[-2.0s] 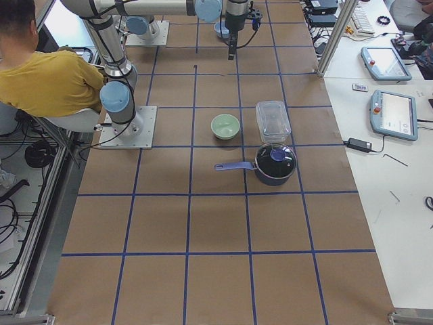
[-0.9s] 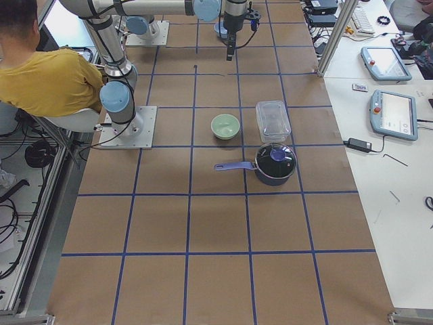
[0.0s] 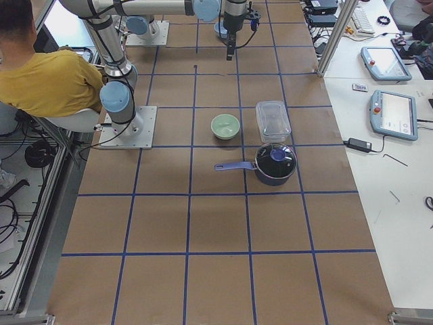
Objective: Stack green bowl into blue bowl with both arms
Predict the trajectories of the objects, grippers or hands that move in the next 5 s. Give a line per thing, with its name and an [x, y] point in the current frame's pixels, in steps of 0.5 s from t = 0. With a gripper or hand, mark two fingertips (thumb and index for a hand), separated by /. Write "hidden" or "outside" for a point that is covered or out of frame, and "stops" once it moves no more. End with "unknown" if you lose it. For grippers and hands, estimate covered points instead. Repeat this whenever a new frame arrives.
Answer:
blue bowl: [225, 30] [225, 30] [225, 30] [225, 30] [225, 30] [225, 30] [225, 30] [225, 30] [224, 32] [222, 43] [219, 56]
robot's left gripper: outside outside outside outside outside [225, 6]/[225, 13] [224, 18]/[224, 24] [223, 26]/[223, 28] [223, 28]/[223, 28] [221, 40]/[222, 40] [216, 54]/[216, 55]
robot's right gripper: [229, 47]/[229, 60] [229, 47]/[229, 60] [229, 47]/[229, 60] [229, 47]/[229, 60] [229, 47]/[228, 60] [229, 53]/[228, 66] [235, 75]/[232, 88] [237, 99]/[234, 111] [234, 112]/[232, 124] [233, 114]/[230, 125] [232, 120]/[231, 122]

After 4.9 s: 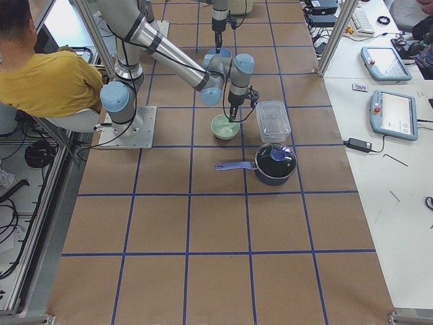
green bowl: [225, 127] [232, 123] [239, 120] [236, 98] [233, 76] [224, 64] [218, 61] [214, 60] [214, 62] stops
blue bowl: [219, 56] hidden hidden hidden [214, 68] stops
human hand: outside outside outside outside outside [83, 45]/[81, 39] [62, 42]/[60, 34] [39, 38]/[35, 28] [37, 41]/[35, 32] [36, 43]/[35, 35] [36, 45]/[34, 37]
robot's left gripper: [217, 53]/[217, 53] [212, 60]/[212, 60] [214, 60]/[215, 62] [228, 31]/[230, 38] outside/[228, 2] outside outside stops
robot's right gripper: [232, 118]/[231, 123] [235, 118]/[235, 119] [241, 111]/[241, 112] [244, 97]/[244, 98] [239, 69]/[238, 69] [225, 56]/[225, 57] [220, 54]/[220, 55] [218, 54]/[217, 54] [222, 50]/[220, 56] [240, 44]/[237, 55] [244, 52]/[243, 64]

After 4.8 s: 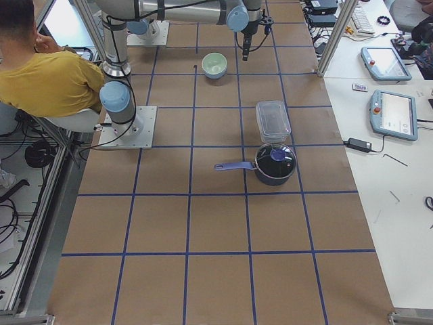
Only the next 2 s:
robot's right gripper: [247, 49]/[245, 61] [233, 52]/[233, 65] [223, 53]/[222, 65] stops

